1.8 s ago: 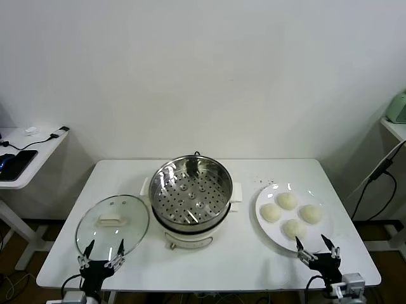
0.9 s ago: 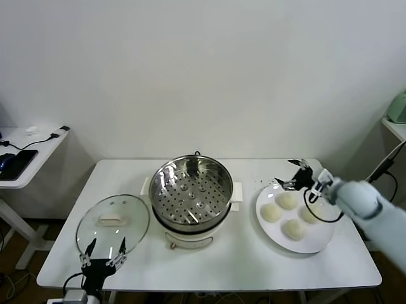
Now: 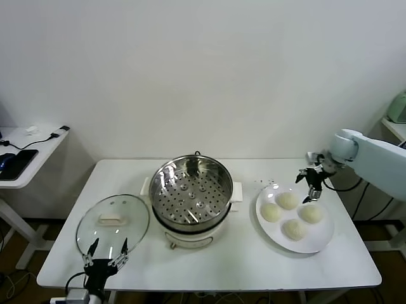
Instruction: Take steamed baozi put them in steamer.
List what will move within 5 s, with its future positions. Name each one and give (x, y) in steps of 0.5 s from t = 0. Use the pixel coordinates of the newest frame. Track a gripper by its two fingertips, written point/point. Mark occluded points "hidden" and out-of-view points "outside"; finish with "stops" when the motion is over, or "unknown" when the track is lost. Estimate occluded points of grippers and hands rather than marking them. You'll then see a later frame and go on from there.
white baozi: (287, 201) (287, 201) (287, 200) (285, 196) (247, 167) (216, 165) (201, 175) (196, 177) (195, 176) stops
robot's left gripper: (97, 240)/(125, 239) (99, 241)/(127, 241) (100, 241)/(127, 241) (102, 242)/(130, 242) (105, 238)/(133, 238) (104, 236)/(132, 237) (103, 236)/(131, 237) (102, 235)/(130, 235) (106, 236)/(134, 236) stops
robot's right gripper: (298, 186)/(303, 206) (290, 190)/(294, 209) (287, 192)/(289, 208) (285, 184)/(288, 198) (240, 145)/(250, 160) (201, 168)/(219, 175) (191, 175)/(209, 178) (183, 173)/(204, 177) (189, 164)/(212, 172) (245, 162)/(267, 178) (292, 185)/(303, 208)

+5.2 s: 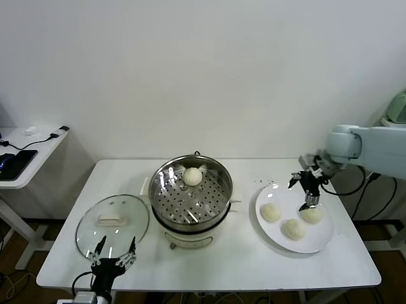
white baozi: (271, 212) (271, 212) (269, 201) (267, 190) (265, 179) (230, 183) (195, 187) (173, 190) stops
robot's left gripper: (105, 237)/(133, 238) (103, 241)/(132, 241) (104, 240)/(132, 241) (105, 241)/(133, 242) (107, 237)/(135, 238) (111, 234)/(139, 235) stops
robot's right gripper: (291, 191)/(299, 214) (277, 200)/(282, 221) (272, 202)/(274, 221) (272, 204)/(275, 217) (260, 166)/(263, 180) (204, 160)/(206, 176) (180, 176)/(181, 191) (172, 184)/(173, 199) (180, 173)/(183, 195) (252, 159)/(259, 181) (297, 194)/(303, 217)

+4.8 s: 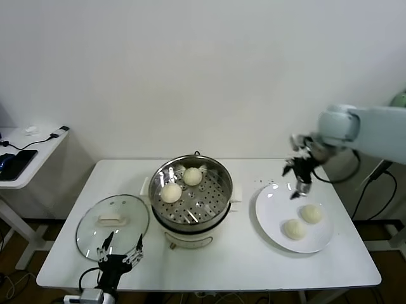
white baozi: (294, 229) (294, 229) (294, 229) (294, 229) (288, 202) (247, 194) (206, 193) (197, 201) (188, 210) stops
robot's right gripper: (288, 180)/(294, 203) (300, 208)/(306, 231) (297, 217)/(301, 239) (295, 221)/(299, 239) (288, 201)/(293, 216) (235, 161)/(247, 176) (195, 195)/(213, 202) (181, 211)/(200, 213) (177, 207)/(203, 210) (219, 158)/(241, 172) (299, 170)/(311, 191)

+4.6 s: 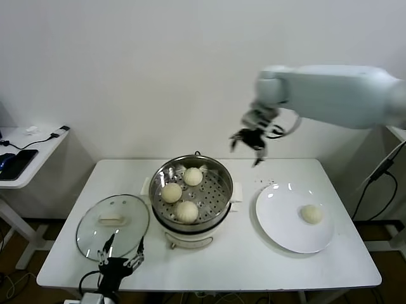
white baozi: (311, 213) (311, 213) (311, 213) (310, 210) (309, 203) (280, 193) (232, 179) (217, 187) (213, 193) stops
robot's left gripper: (113, 236)/(142, 238) (113, 239)/(141, 240) (113, 243)/(141, 244) (114, 243)/(142, 245) (113, 242)/(142, 244) (116, 238)/(145, 240) (120, 236)/(148, 239) (119, 238)/(147, 240) (118, 236)/(146, 238) (114, 233)/(142, 235) (107, 224)/(136, 224)
robot's right gripper: (238, 152)/(257, 169) (307, 178)/(318, 200) (317, 199)/(324, 221) (311, 204)/(316, 225) (311, 206)/(315, 222) (286, 173)/(290, 190) (232, 165)/(234, 183) (215, 182)/(217, 200) (213, 184)/(215, 205) (211, 165)/(212, 187) (236, 113)/(225, 133)

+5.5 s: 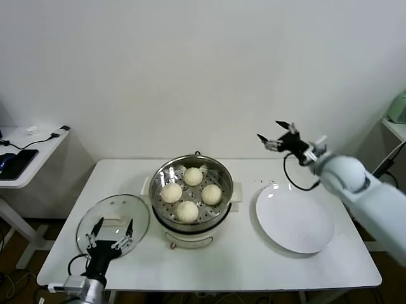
glass lid with white handle: (113, 227) (113, 227) (113, 227) (113, 227) (113, 227) (113, 227) (110, 227) (95, 218) (94, 194) (136, 186) (181, 182)
robot's left gripper: (103, 219)/(131, 220) (94, 219)/(124, 221) (77, 214)/(105, 222) (91, 220)/(104, 232) (100, 210)/(109, 223) (101, 208)/(108, 220) (106, 211)/(108, 215) (93, 205)/(94, 206) (74, 177)/(76, 178) (124, 167)/(125, 169) (173, 162)/(173, 164)
robot's right gripper: (279, 123)/(259, 136) (310, 181)/(288, 185) (315, 219)/(291, 219) (315, 225)/(290, 224) (318, 228)/(293, 227) stops

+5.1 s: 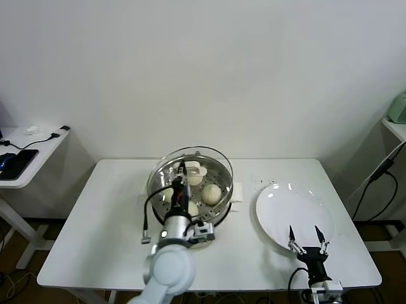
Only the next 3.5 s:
glass lid with white handle: (190, 182) (194, 187) (193, 190) stops
robot's left gripper: (180, 162)/(180, 164) (188, 168)/(189, 170) (189, 171)/(189, 173) (187, 172)/(187, 173) (188, 170)/(190, 178) (168, 164)/(184, 181) (105, 179)/(133, 187) (94, 203)/(121, 204)

